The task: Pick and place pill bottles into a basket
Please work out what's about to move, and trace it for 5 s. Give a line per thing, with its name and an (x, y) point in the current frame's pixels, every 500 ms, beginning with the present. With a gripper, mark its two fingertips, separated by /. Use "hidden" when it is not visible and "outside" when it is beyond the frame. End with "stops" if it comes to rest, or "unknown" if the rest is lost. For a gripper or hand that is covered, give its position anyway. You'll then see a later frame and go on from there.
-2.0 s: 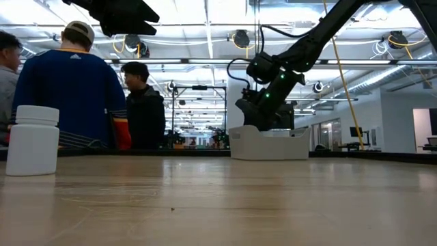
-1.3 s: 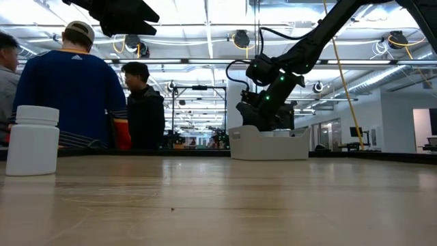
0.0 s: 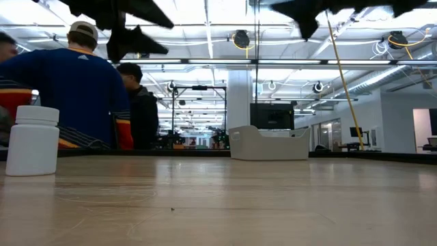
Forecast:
white pill bottle: (33, 141) (33, 141) (33, 141) (33, 141) (33, 141) (33, 141) (33, 141) (33, 141) (39, 141) (109, 130) (182, 110)
robot's left gripper: (169, 51)/(173, 27) (124, 64)/(135, 42) (70, 91)/(82, 83) (46, 91)/(57, 82) (44, 98)/(54, 92) (36, 121)/(47, 115) (34, 122)/(44, 117) (28, 132)/(37, 131) (36, 131)/(41, 129) (96, 123)/(104, 119) (181, 108)/(191, 101)
robot's right gripper: outside/(264, 14) outside outside outside outside outside outside outside outside outside outside

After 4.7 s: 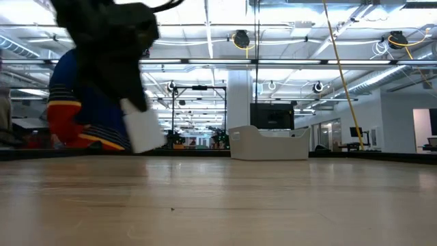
white pill bottle: (143, 124) (209, 100) (229, 57) (234, 50) (251, 80) (259, 109) hidden hidden hidden hidden hidden
robot's left gripper: (135, 117)/(144, 112) (200, 96)/(209, 90) (220, 56)/(227, 48) (228, 40)/(234, 31) (244, 81)/(251, 75) (249, 109)/(257, 106) (246, 114)/(253, 111) (244, 131)/(251, 129) (245, 135)/(252, 133) (249, 133)/(257, 131) (247, 134)/(257, 132)

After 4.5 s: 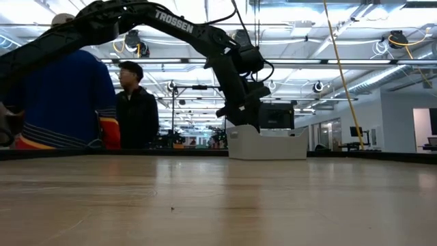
robot's left gripper: (249, 133)/(257, 131) (247, 134)/(257, 132) (238, 107)/(246, 104) (286, 32)/(289, 20) (255, 13)/outside (162, 40)/(143, 22) (115, 46)/(86, 30) (108, 45)/(80, 30) (94, 56)/(66, 43) (104, 70)/(83, 58) (104, 70)/(83, 57)
robot's right gripper: outside outside outside outside outside (347, 46)/(328, 63) (344, 53)/(327, 68) (348, 52)/(333, 65) (346, 67)/(333, 78) (343, 70)/(331, 80) (343, 69)/(331, 80)

